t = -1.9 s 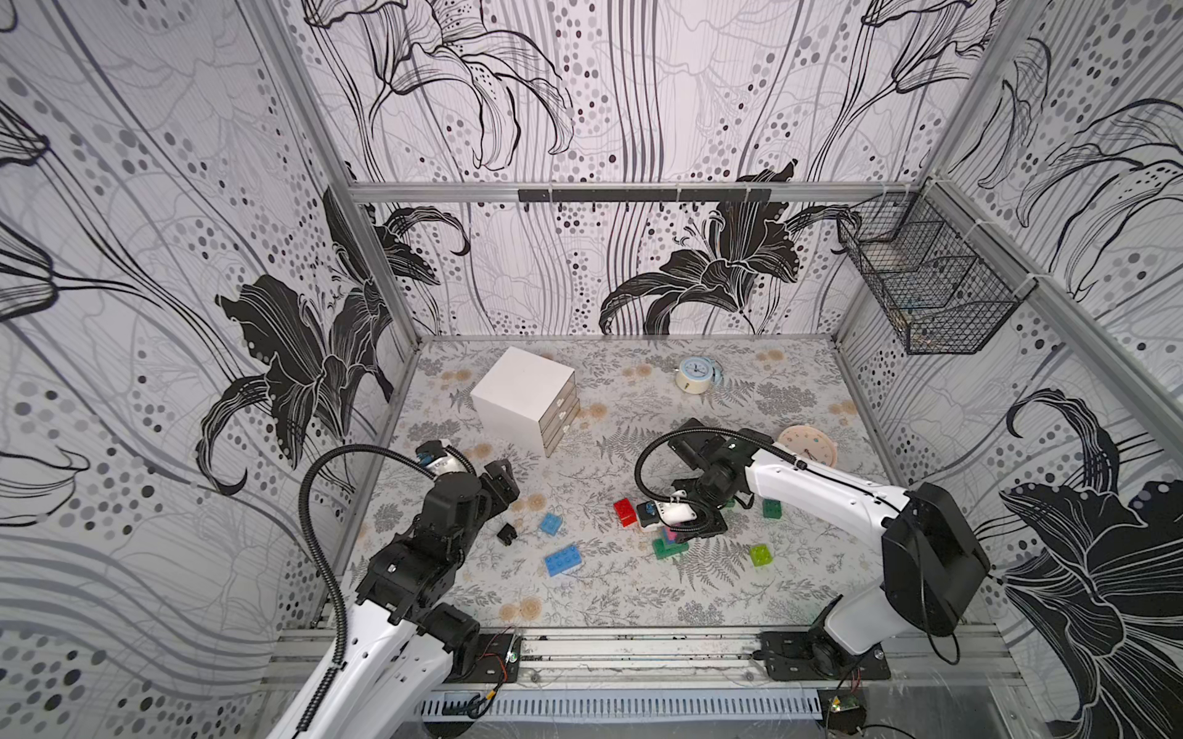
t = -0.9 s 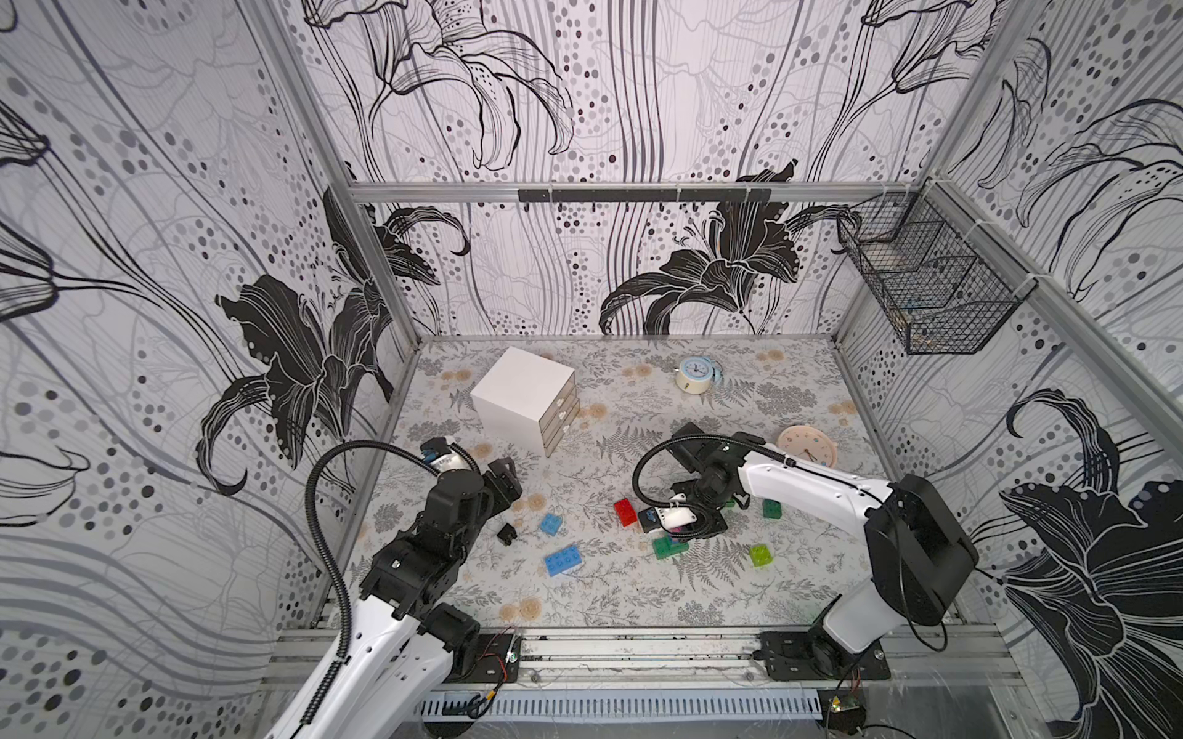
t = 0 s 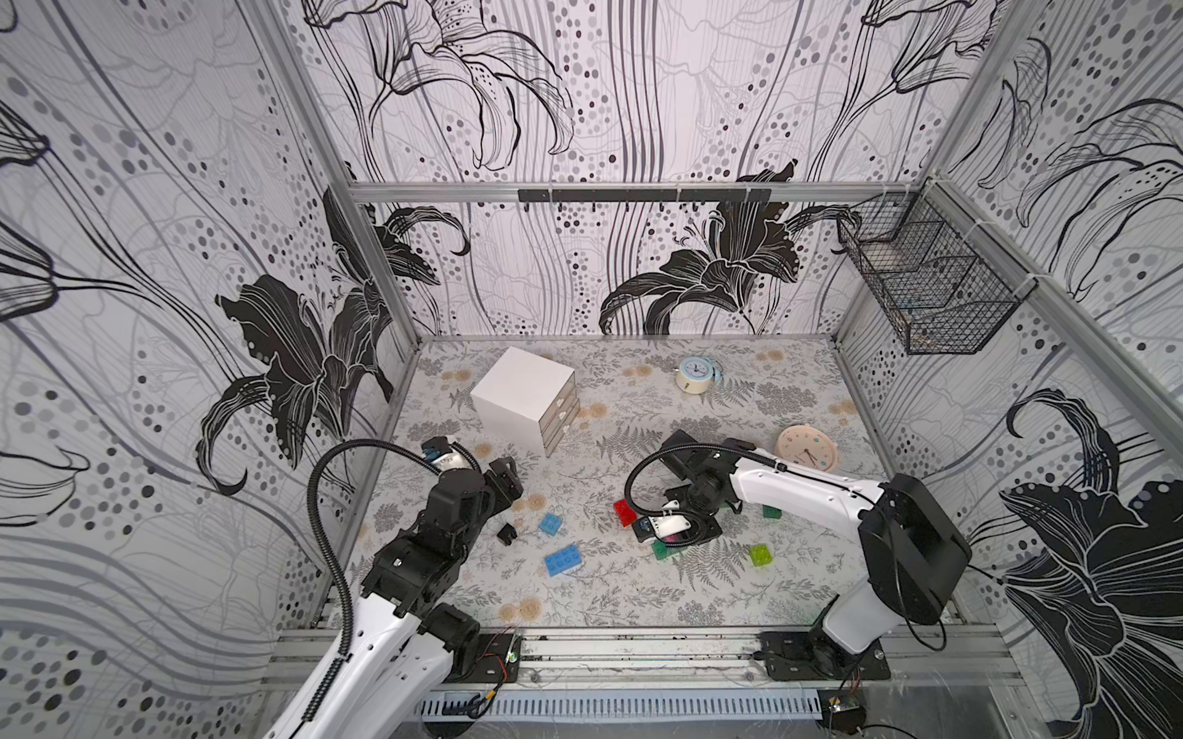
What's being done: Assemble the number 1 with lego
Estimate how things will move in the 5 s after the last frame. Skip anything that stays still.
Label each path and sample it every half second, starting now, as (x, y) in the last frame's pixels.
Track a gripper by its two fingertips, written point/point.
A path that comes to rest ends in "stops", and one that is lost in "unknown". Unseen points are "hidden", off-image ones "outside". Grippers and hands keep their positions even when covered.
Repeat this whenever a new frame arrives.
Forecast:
robot's left gripper: (476, 481)/(513, 462) (476, 481)/(512, 462) (545, 495)/(574, 483) (591, 503)/(618, 495) (580, 499)/(609, 488) (558, 502)/(590, 490) (533, 510)/(568, 506) (539, 519)/(564, 520) (546, 523)/(560, 524) (621, 501)/(633, 512) (665, 514)/(674, 528)
robot's right gripper: (677, 547)/(670, 532) (676, 553)/(662, 515) (676, 511)/(693, 500) (669, 522)/(685, 520) (670, 528)/(683, 526) (663, 527)/(688, 524) (660, 494)/(690, 490) (670, 498)/(700, 495) (676, 501)/(705, 499) (723, 478)/(748, 483) (769, 480)/(794, 488)

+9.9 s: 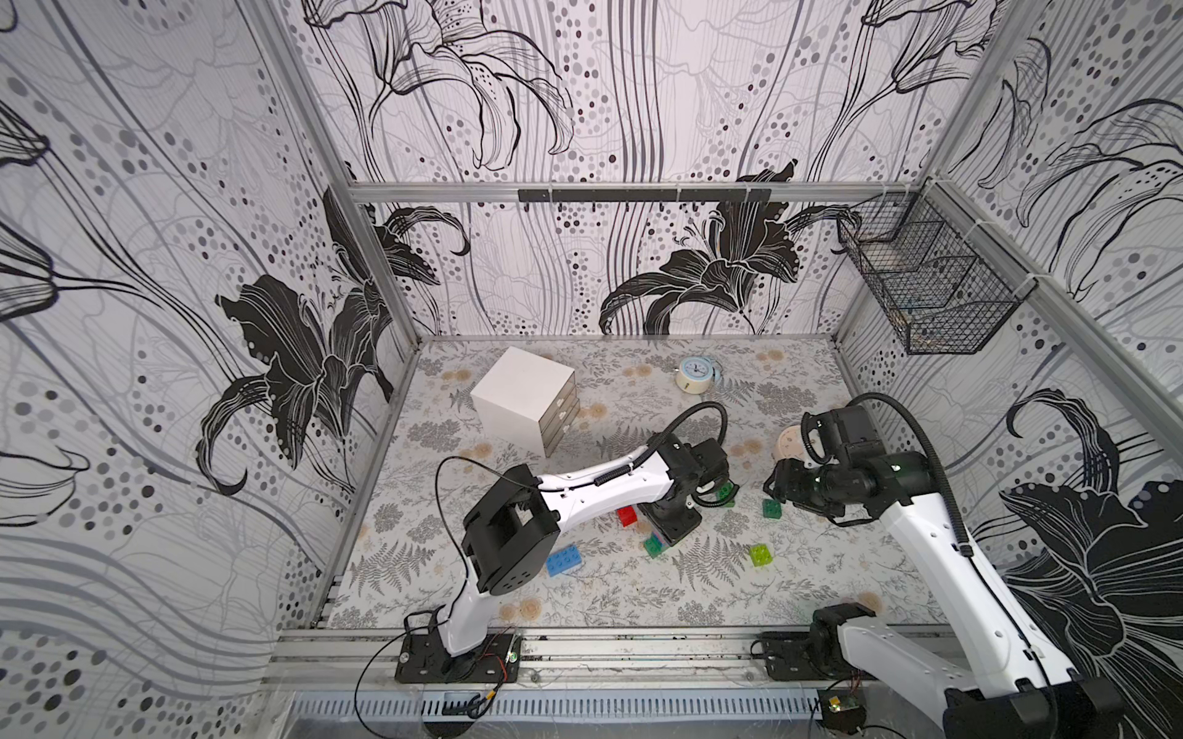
robot's left gripper: (656, 514)/(673, 534) (649, 466)/(683, 491) (570, 464)/(604, 459) (560, 466)/(593, 456) (560, 467)/(593, 457) (555, 466)/(587, 455) (570, 489)/(604, 475) (608, 504)/(637, 489) (609, 515)/(626, 507) (602, 506)/(616, 506) (642, 492)/(654, 502)
robot's right gripper: (764, 488)/(791, 497) (738, 495)/(766, 499) (668, 512)/(689, 505) (665, 519)/(681, 513) (664, 521)/(680, 515) (643, 479)/(670, 469) (685, 464)/(713, 461) (708, 474)/(738, 473) (709, 475)/(739, 474) (712, 474)/(741, 474) (724, 480)/(753, 481)

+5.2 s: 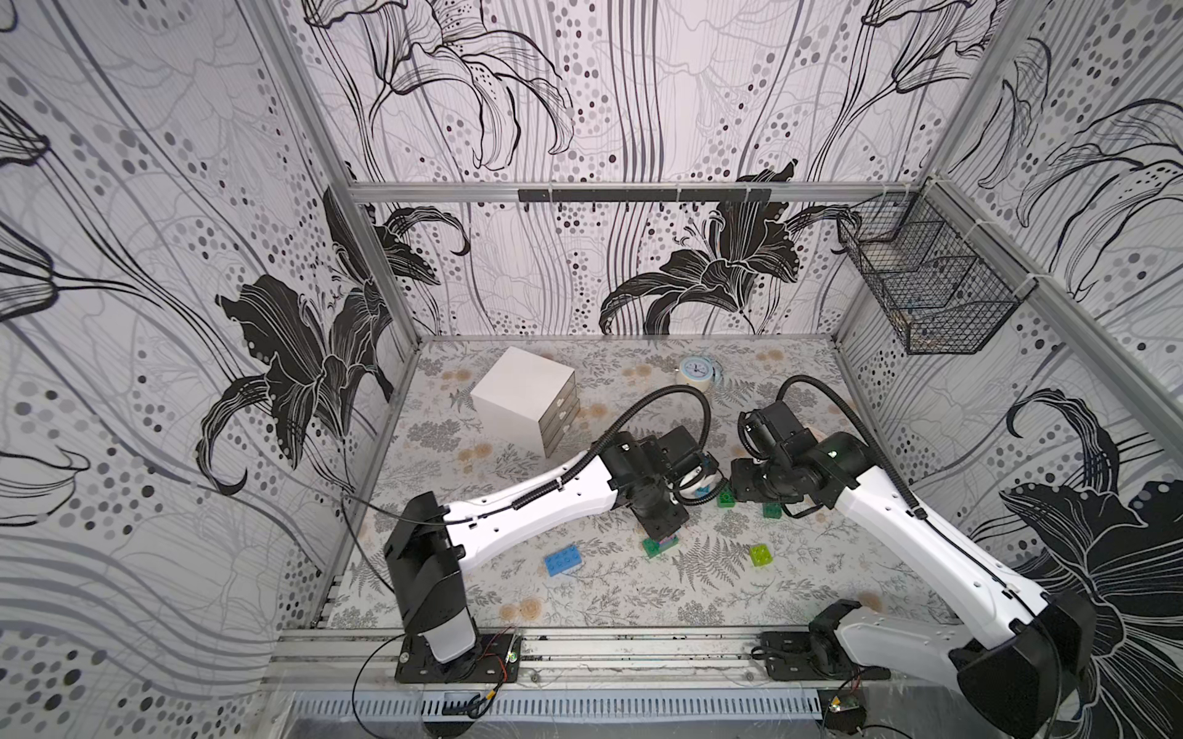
robot's left gripper: (658, 509)/(668, 523) (655, 513)/(665, 527) (658, 512)/(668, 525) (656, 514)/(665, 527) (655, 516)/(665, 529) (652, 512)/(668, 531) (636, 474)/(666, 493) (576, 462)/(607, 460) (573, 456)/(600, 450) stops
robot's right gripper: (729, 486)/(758, 487) (735, 491)/(763, 493) (735, 493)/(763, 495) (735, 493)/(764, 495) (736, 493)/(764, 495) (735, 493)/(771, 496) (706, 504)/(740, 499) (674, 556)/(696, 531) (668, 562)/(689, 537) (656, 557)/(676, 533) (652, 542)/(667, 525)

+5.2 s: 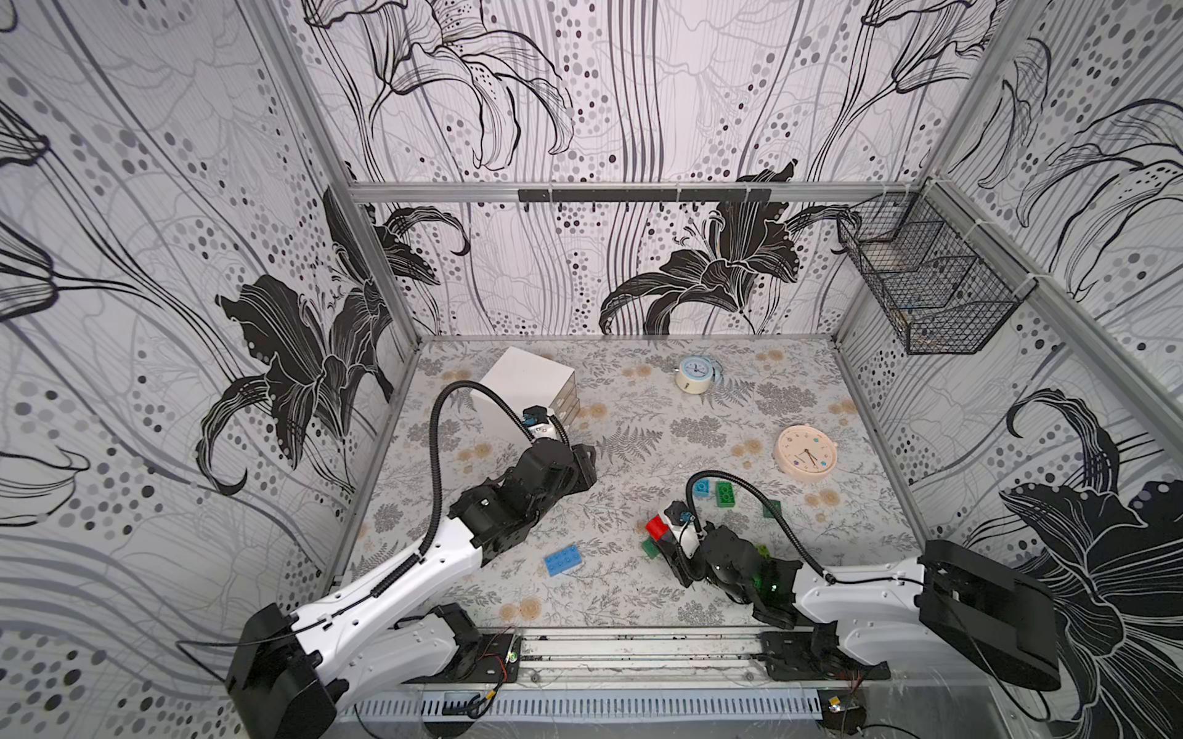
long green lego brick: (660, 543) (673, 547) (687, 552) (696, 560) (696, 574) stops
long light blue lego brick: (562, 558) (562, 558) (562, 558) (562, 558) (562, 558) (562, 558) (562, 558) (562, 558) (567, 558) (580, 559) (593, 558)
robot's left gripper: (567, 457)/(592, 450) (566, 456)/(590, 449) (561, 453)/(586, 445) (554, 457)/(578, 449) (558, 461)/(582, 454) (564, 461)/(590, 455) (551, 473)/(578, 468) (495, 485)/(522, 467) (471, 498)/(498, 477) (470, 498)/(497, 477) (490, 492)/(518, 473)
robot's right gripper: (652, 540)/(665, 526) (650, 538)/(661, 526) (666, 516)/(681, 508) (684, 545)/(701, 540) (680, 554)/(697, 552) (672, 557)/(701, 552) (661, 516)/(688, 506) (575, 559)/(576, 526) (555, 572)/(549, 541) (561, 567)/(558, 551) (595, 568)/(594, 551)

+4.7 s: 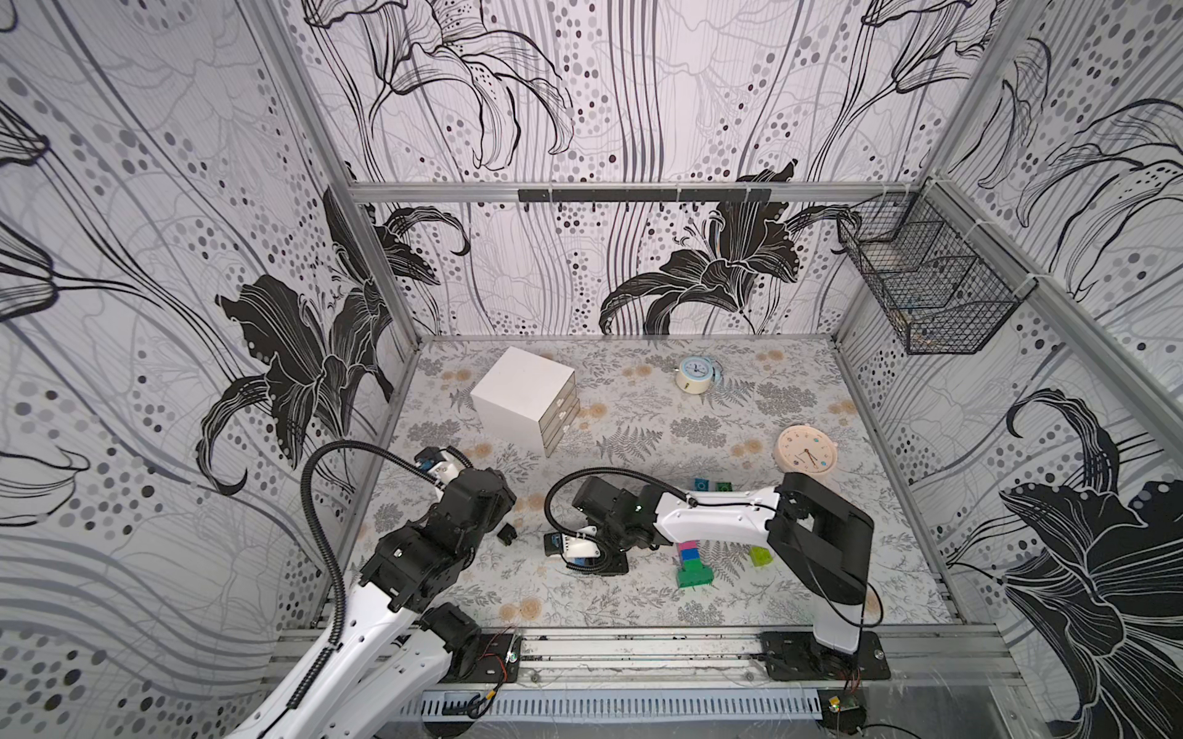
small black lego brick: (506, 534) (506, 534) (506, 534) (506, 534) (506, 534) (509, 532) (529, 514) (547, 503) (560, 497) (565, 495) (573, 495)
robot's left gripper: (474, 495)/(502, 476) (497, 494)/(527, 475) (512, 490)/(544, 476) (485, 520)/(519, 494) (494, 543)/(518, 519) (501, 537)/(515, 523) (524, 519)/(531, 505) (557, 509)/(557, 493) (562, 500)/(560, 484) (561, 500)/(559, 484) (527, 500)/(534, 457)
robot's right gripper: (585, 571)/(583, 554) (595, 570)/(595, 541) (651, 495)/(675, 481) (708, 503)/(740, 500) (708, 503)/(739, 501) (703, 504)/(734, 502) (656, 497)/(686, 493) (571, 506)/(600, 499) (551, 499)/(575, 493) (552, 494)/(563, 491) (587, 502)/(599, 494)

